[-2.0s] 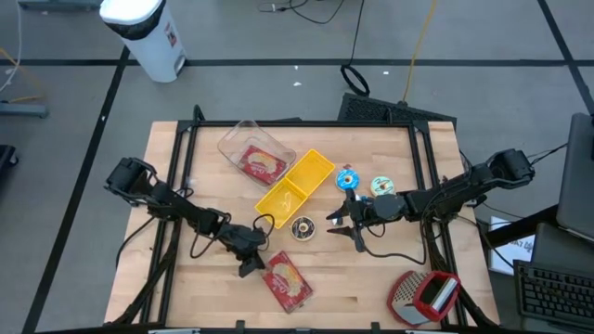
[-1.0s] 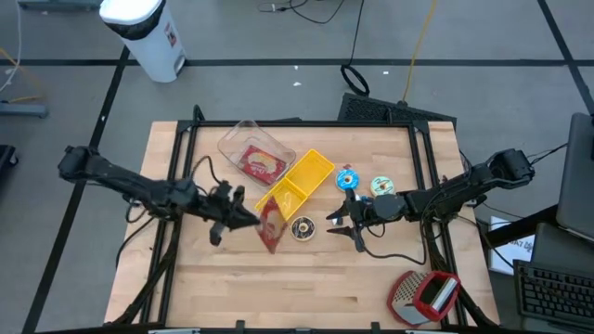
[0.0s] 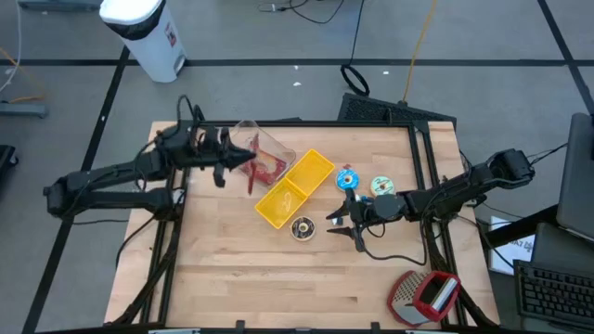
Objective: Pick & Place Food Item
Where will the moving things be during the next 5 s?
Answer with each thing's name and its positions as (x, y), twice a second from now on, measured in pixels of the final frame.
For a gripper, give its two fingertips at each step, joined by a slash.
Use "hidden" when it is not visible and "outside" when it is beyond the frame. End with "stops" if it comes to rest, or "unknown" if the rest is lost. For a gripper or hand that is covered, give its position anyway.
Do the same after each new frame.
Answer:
red snack packet: (252, 164) (265, 147) (270, 155) (271, 161) (267, 160) (264, 161) (261, 162) stops
robot's left gripper: (256, 153)/(256, 153) (264, 140)/(264, 140) (275, 155)/(275, 155) (268, 159)/(268, 159) (253, 149)/(254, 150) (231, 150)/(235, 153) (233, 144)/(245, 153) (224, 148)/(230, 162) (233, 170)/(236, 186) (218, 164)/(222, 179) (217, 165)/(221, 180)
robot's right gripper: (327, 230)/(325, 219) (327, 230)/(325, 219) (327, 230)/(326, 219) (327, 230)/(326, 219) (327, 230)/(326, 219) (327, 230)/(326, 219) (327, 230)/(326, 219) (328, 231)/(327, 220) (338, 209)/(340, 200) (375, 182)/(383, 177) (387, 182)/(394, 177)

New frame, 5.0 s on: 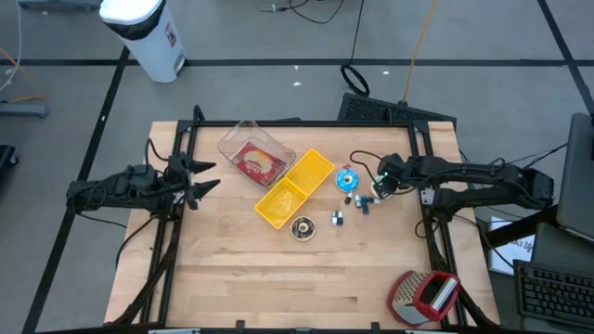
mint frosted donut: (382, 187) (382, 187) (376, 181) (354, 175) (322, 179) (313, 181) (315, 180) (315, 178) (316, 164) (311, 156) (311, 165)
robot's left gripper: (217, 165)/(221, 180) (217, 166)/(221, 181) (217, 163)/(220, 176) (225, 169)/(228, 181) (246, 180)/(248, 191) (275, 175)/(279, 190) (309, 170)/(317, 188) (313, 166)/(318, 177) (314, 161)/(315, 163) (306, 152)/(307, 153) (309, 160)/(309, 161)
robot's right gripper: (387, 182)/(394, 177) (382, 184)/(390, 179) (383, 182)/(385, 180) (356, 164)/(357, 163) (322, 173)/(322, 172) (316, 173)/(316, 171) (319, 174)/(319, 172) (319, 176)/(319, 175) (323, 174)/(328, 165) (328, 166)/(335, 155) (325, 166)/(330, 156)

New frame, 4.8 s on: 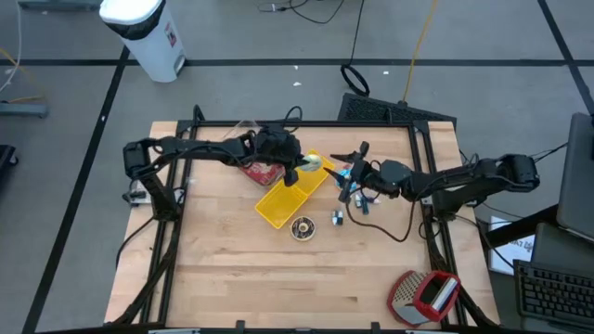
robot's left gripper: (308, 160)/(308, 160) (311, 166)/(311, 167) (311, 164)/(311, 165) (312, 164)/(312, 165) (311, 162)/(312, 165) (310, 160)/(312, 166) (308, 155)/(313, 166) (312, 153)/(316, 166) (287, 149)/(290, 163) (260, 149)/(265, 161) (262, 153)/(267, 165)
robot's right gripper: (324, 167)/(329, 156) (325, 167)/(330, 156) (325, 168)/(330, 157) (325, 168)/(330, 157) (325, 168)/(330, 157) (325, 168)/(329, 157) (325, 168)/(329, 158) (325, 169)/(330, 159) (333, 176)/(338, 167) (339, 187)/(343, 178) (341, 191)/(344, 183)

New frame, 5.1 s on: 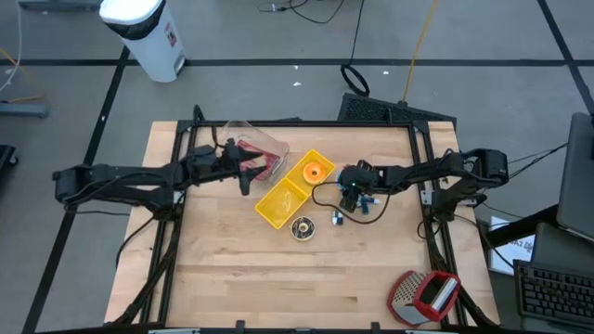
blue frosted donut: (347, 180) (347, 179) (333, 161) (319, 163) (313, 164) stops
robot's right gripper: (341, 190)/(344, 184) (343, 185)/(343, 185) (332, 167)/(333, 167) (313, 168)/(313, 168) (314, 170)/(314, 169) (312, 172)/(313, 166) (310, 173)/(313, 162) (306, 197)/(307, 186) (310, 235)/(311, 225) (305, 229)/(311, 218) (303, 235)/(306, 227)

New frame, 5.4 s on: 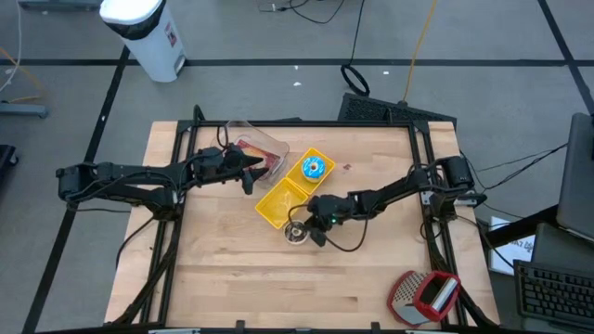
chocolate frosted donut: (296, 233) (295, 234) (294, 235) (294, 235) (293, 237) (290, 240) (290, 237) (296, 209) (302, 181) stops
robot's right gripper: (302, 228)/(303, 225) (299, 230)/(299, 230) (298, 235)/(299, 228) (299, 237)/(303, 224) (297, 238)/(301, 227) (295, 236)/(296, 233) (295, 238)/(295, 237) (310, 172)/(310, 172) (311, 177)/(311, 177) (310, 181)/(311, 181) (308, 185)/(310, 181)

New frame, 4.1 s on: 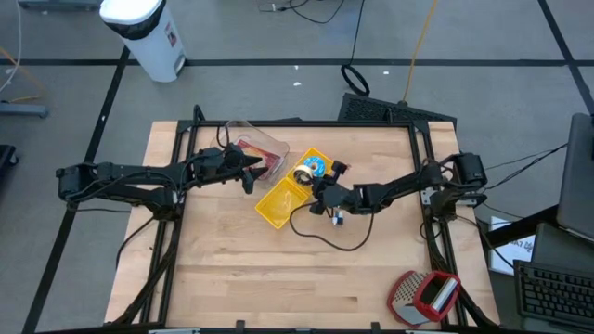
robot's left gripper: (262, 159)/(268, 168) (262, 158)/(268, 167) (262, 158)/(268, 167) (262, 158)/(268, 167) (262, 159)/(268, 167) (262, 158)/(268, 167) (262, 159)/(268, 167) (268, 168)/(273, 176) (300, 189)/(303, 198) (321, 189)/(325, 198) (321, 187)/(324, 194)
robot's right gripper: (311, 177)/(311, 177) (310, 183)/(310, 183) (308, 186)/(310, 180) (320, 181)/(324, 172) (363, 203)/(366, 194) (371, 205)/(373, 197) (371, 201)/(371, 198) (354, 189)/(355, 185) (327, 191)/(327, 188) (320, 192)/(320, 188) (317, 191)/(318, 188)

